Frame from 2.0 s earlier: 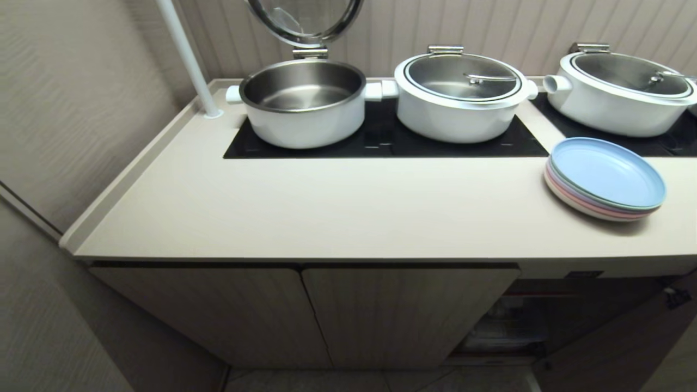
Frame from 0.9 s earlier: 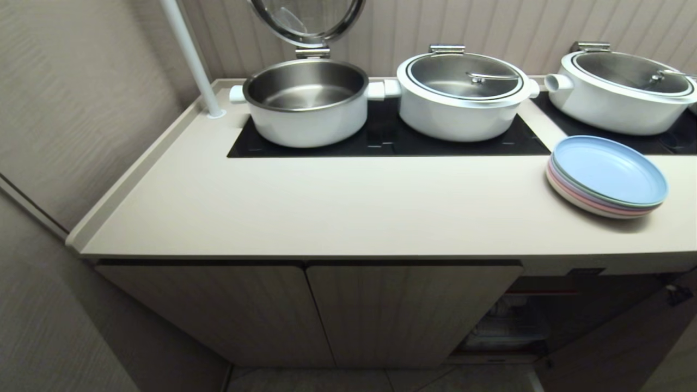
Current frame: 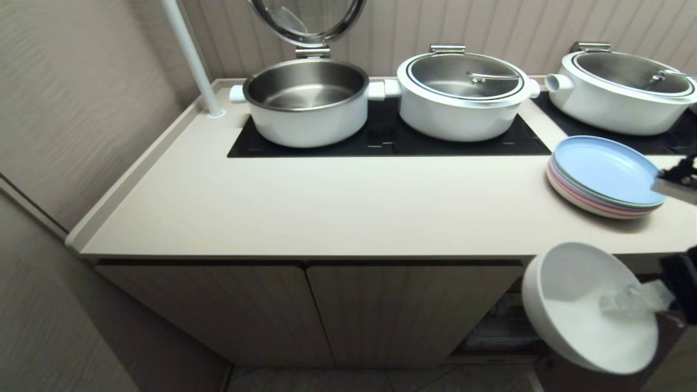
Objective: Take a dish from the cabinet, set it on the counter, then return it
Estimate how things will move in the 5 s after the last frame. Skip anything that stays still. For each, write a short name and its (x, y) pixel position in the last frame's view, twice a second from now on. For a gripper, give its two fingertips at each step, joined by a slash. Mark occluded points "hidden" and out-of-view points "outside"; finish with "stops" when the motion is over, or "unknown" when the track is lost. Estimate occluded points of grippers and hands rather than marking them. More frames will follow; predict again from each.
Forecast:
white bowl: (590, 308) (510, 227) (480, 226) (477, 227) (480, 219) (484, 211) (482, 204) (484, 203) (485, 203) (491, 203) (491, 203)
robot's right gripper: (604, 299)/(608, 299) (526, 229)/(530, 230) (498, 230)/(502, 231) (496, 231)/(500, 231) (499, 224)/(503, 225) (504, 217)/(507, 218) (503, 212)/(506, 213) (503, 211)/(507, 211) (502, 211)/(507, 212) (486, 207)/(516, 213) (479, 199)/(519, 207)

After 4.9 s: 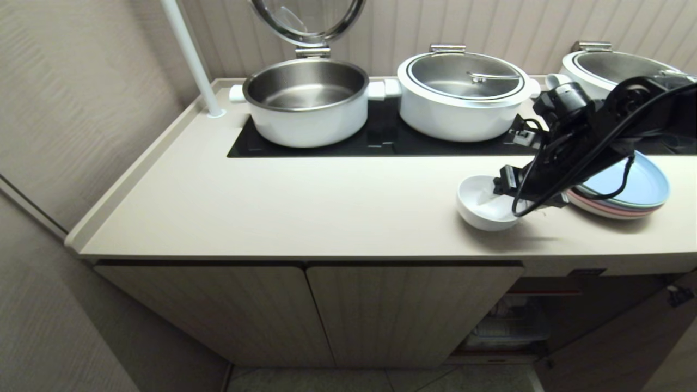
robot's right gripper: (480, 202)/(518, 209) (480, 194)/(523, 202) (484, 187)/(531, 196) (491, 178)/(539, 188) (503, 171)/(540, 179) (538, 160)/(540, 160) (603, 144)/(605, 145) outside outside outside outside

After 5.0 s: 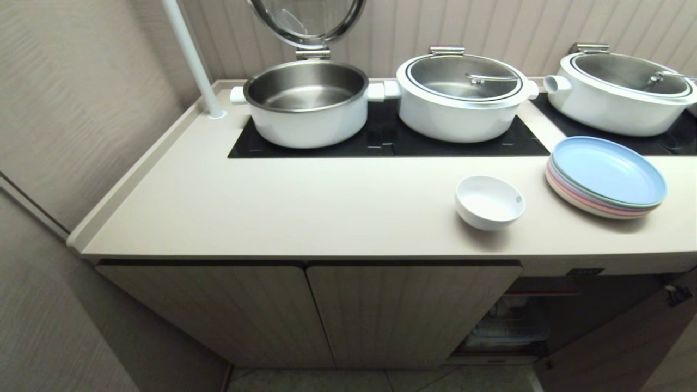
white bowl: (491, 203) (491, 203) (491, 203) (491, 203) (491, 203) (490, 206) (485, 215) (481, 222) (479, 227) stops

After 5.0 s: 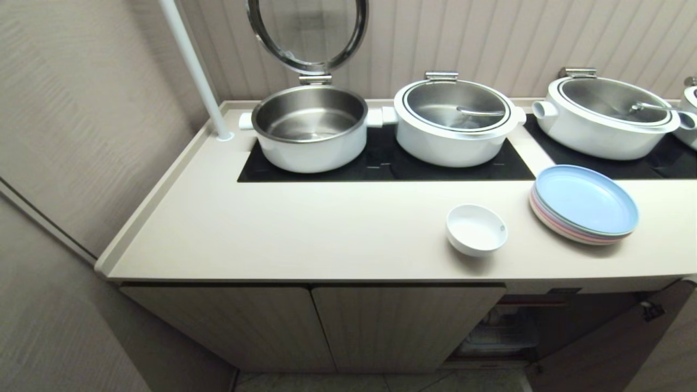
robot's right gripper: outside outside outside outside (668, 199)/(671, 198) (578, 213)/(580, 212) (536, 227)/(538, 227) (505, 235)/(535, 229) (492, 238)/(535, 232) (477, 237)/(524, 234) (467, 236)/(514, 234)

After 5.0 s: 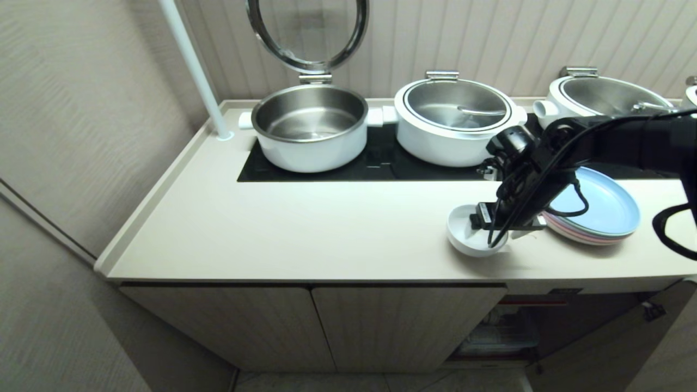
white bowl: (477, 230) (477, 230) (477, 230) (477, 230) (476, 230) (474, 229) (469, 228) (467, 224) (468, 219) (476, 215) (492, 213)
robot's right gripper: (467, 236)/(514, 234) (468, 235)/(515, 233) (471, 233)/(518, 233) (469, 234)/(516, 234) (483, 235)/(500, 235) (488, 235)/(495, 235) (484, 234)/(491, 234) (487, 229)/(492, 230) (486, 225)/(491, 226) (493, 221)/(498, 223) (515, 220)/(520, 221)

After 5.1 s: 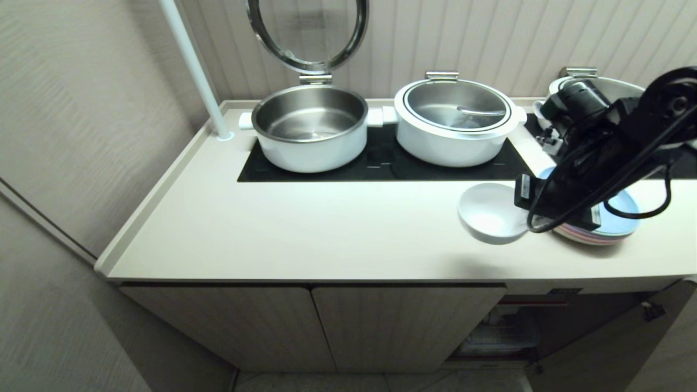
white bowl: (494, 212) (535, 232) (582, 273) (634, 354) hidden hidden hidden hidden hidden hidden hidden
robot's right gripper: (518, 221)/(524, 222) (557, 240)/(563, 242) (603, 281)/(610, 283) (667, 372)/(675, 374) outside outside outside stops

